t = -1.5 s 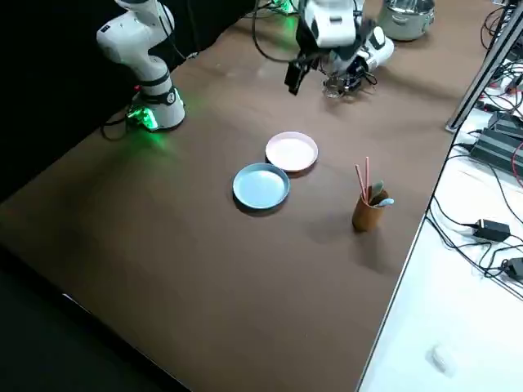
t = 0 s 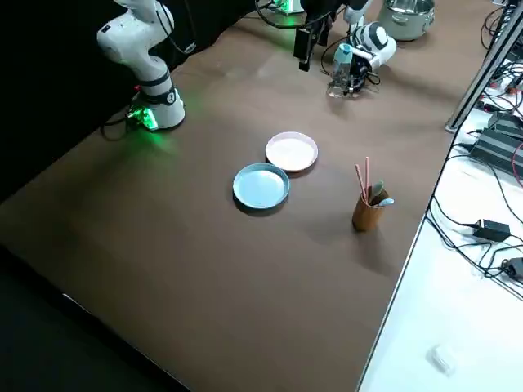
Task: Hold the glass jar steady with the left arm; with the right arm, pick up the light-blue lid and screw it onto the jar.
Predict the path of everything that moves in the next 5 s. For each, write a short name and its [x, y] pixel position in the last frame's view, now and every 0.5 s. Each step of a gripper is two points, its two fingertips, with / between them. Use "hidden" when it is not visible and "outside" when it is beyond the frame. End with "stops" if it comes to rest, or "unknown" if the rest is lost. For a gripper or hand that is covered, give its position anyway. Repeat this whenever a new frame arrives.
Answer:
right gripper: [328, 85]/[345, 95] [334, 80]/[352, 92] [343, 71]/[362, 84] [357, 57]/[377, 70] [369, 43]/[389, 56] [376, 34]/[398, 45] outside outside outside outside outside

